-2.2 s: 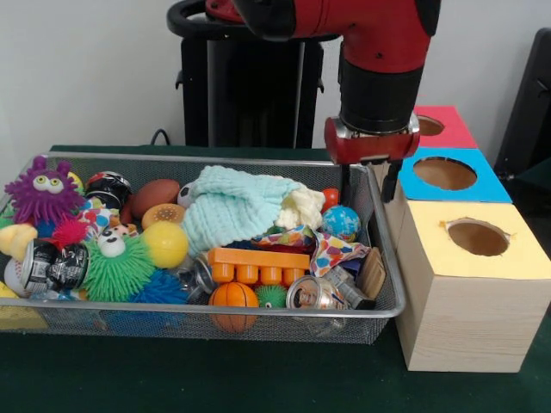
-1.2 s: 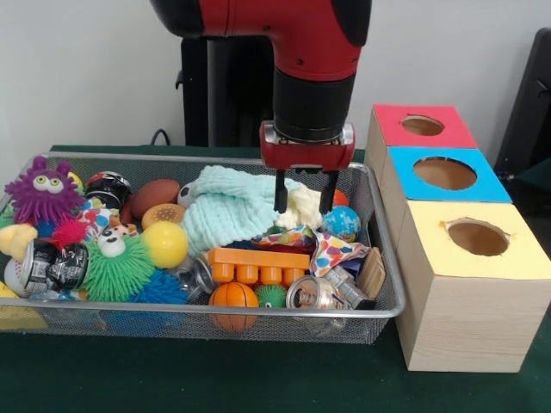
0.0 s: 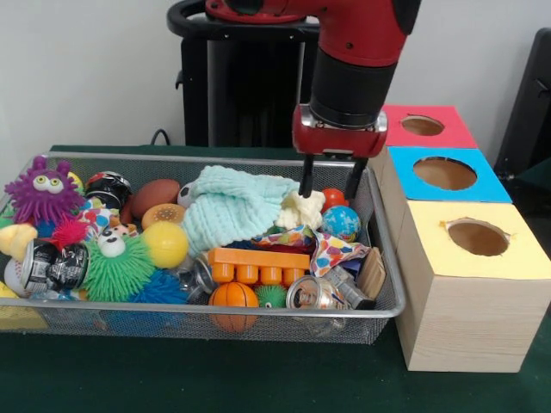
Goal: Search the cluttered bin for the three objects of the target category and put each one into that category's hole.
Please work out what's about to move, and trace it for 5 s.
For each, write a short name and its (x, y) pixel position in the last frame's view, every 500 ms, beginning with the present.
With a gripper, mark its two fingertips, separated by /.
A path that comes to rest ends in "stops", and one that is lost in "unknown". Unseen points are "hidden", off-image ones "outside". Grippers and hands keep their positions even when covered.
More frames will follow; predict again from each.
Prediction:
gripper: (334, 197)/(303, 195) (325, 201)/(293, 198) (348, 202)/(314, 199) (342, 223)/(308, 220) (321, 233)/(289, 231) (320, 230)/(289, 227) (335, 226)/(304, 223) (321, 262)/(291, 260) (320, 267)/(290, 266) (328, 262)/(298, 260) (335, 251)/(304, 249)

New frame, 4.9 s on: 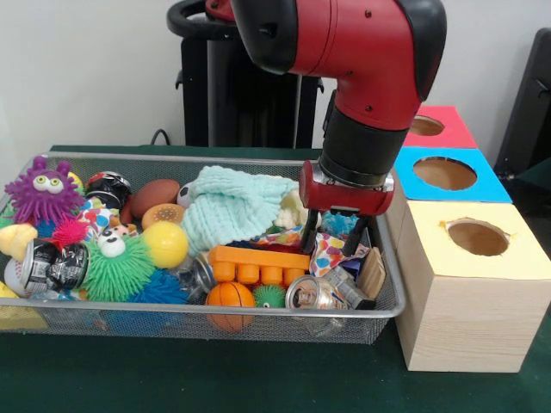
colorful polka-dot cloth: (319, 246) (319, 246) (319, 246) (320, 247) (320, 247) (320, 247) (319, 246) (312, 238) (312, 236) (310, 230) (308, 210)
orange toy building block: (259, 264) (259, 264) (259, 265) (259, 266) (261, 265) (263, 263) (260, 262) (268, 250) (268, 249) (265, 253) (265, 253)
gripper: (336, 252)/(305, 250) (330, 251)/(299, 248) (314, 254)/(284, 251) (316, 265)/(287, 263) (317, 264)/(289, 261) (318, 262)/(290, 259) (314, 262)/(286, 258) (295, 253)/(295, 253) (296, 252)/(296, 252) (300, 233)/(300, 233) (299, 179)/(299, 179)

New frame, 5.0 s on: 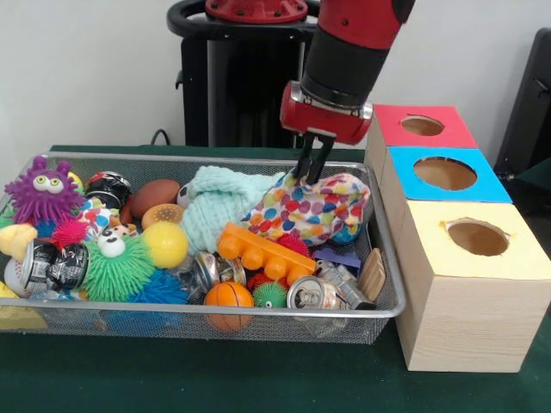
colorful polka-dot cloth: (308, 208) (296, 169) (321, 130) (387, 114) (402, 126) (406, 140) (428, 134) (457, 126) (453, 167) (434, 212) (446, 216)
gripper: (298, 178)/(298, 178) (291, 132)/(291, 132) (323, 97)/(323, 97) (388, 91)/(388, 91) (410, 110)/(410, 110) (414, 127)/(414, 127) (429, 122)/(429, 122) (469, 106)/(469, 106) (463, 145)/(463, 145) (426, 206)/(426, 206) (427, 216)/(427, 216)

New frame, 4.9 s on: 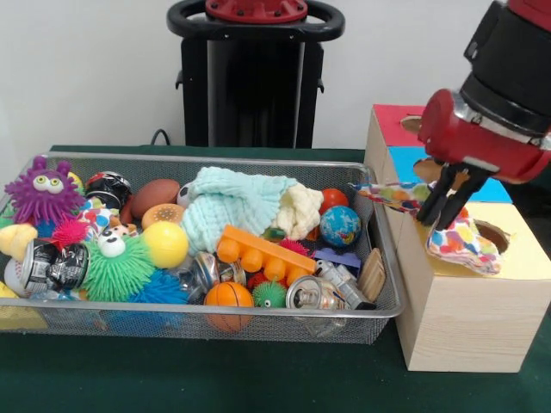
colorful polka-dot cloth: (439, 224) (461, 199) (465, 212) (429, 219) (442, 219) (475, 191) (443, 163) (435, 170) (436, 172) stops
gripper: (423, 221)/(423, 221) (487, 199)/(487, 199) (479, 203)/(479, 203) (370, 213)/(370, 213) (393, 204)/(393, 204) (455, 141)/(455, 141) (423, 147)/(423, 147) (406, 161)/(406, 161) (424, 160)/(424, 160) (427, 160)/(427, 160) (422, 165)/(422, 165)

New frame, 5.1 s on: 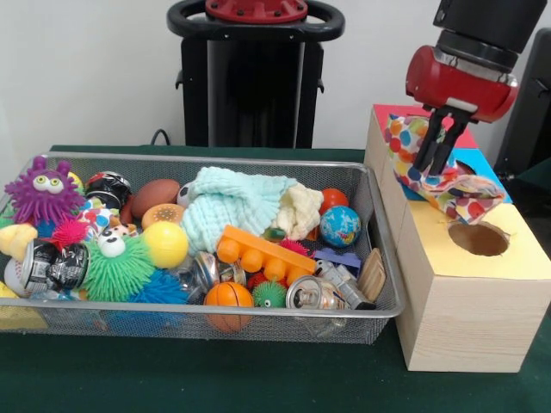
colorful polka-dot cloth: (440, 172) (430, 176) (428, 176) (429, 174) (438, 176) (450, 175) (455, 171) (465, 168) (471, 169) (458, 178) (458, 180)
gripper: (418, 169)/(418, 169) (407, 186)/(407, 186) (405, 193)/(405, 193) (412, 189)/(412, 189) (424, 189)/(424, 189) (433, 166)/(433, 166) (441, 166)/(441, 166) (478, 172)/(478, 172) (486, 177)/(486, 177) (459, 185)/(459, 185) (456, 190)/(456, 190)

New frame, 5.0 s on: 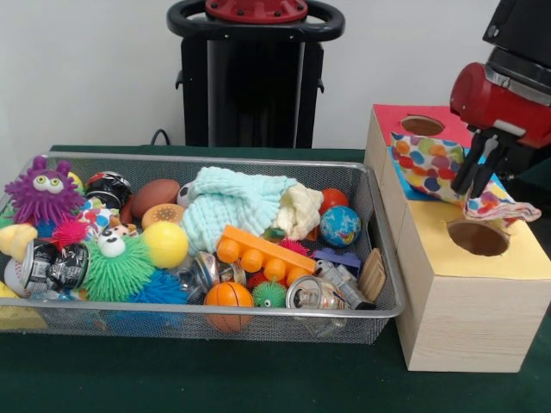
colorful polka-dot cloth: (458, 180) (463, 180) (465, 186) (465, 191) (471, 193) (484, 189) (481, 194) (473, 205) (476, 205) (481, 201) (480, 201)
gripper: (456, 190)/(456, 190) (469, 195)/(469, 195) (457, 201)/(457, 201) (443, 206)/(443, 206) (451, 210)/(451, 210) (483, 207)/(483, 207) (471, 217)/(471, 217) (437, 222)/(437, 222) (455, 233)/(455, 233) (480, 235)/(480, 235) (476, 244)/(476, 244)

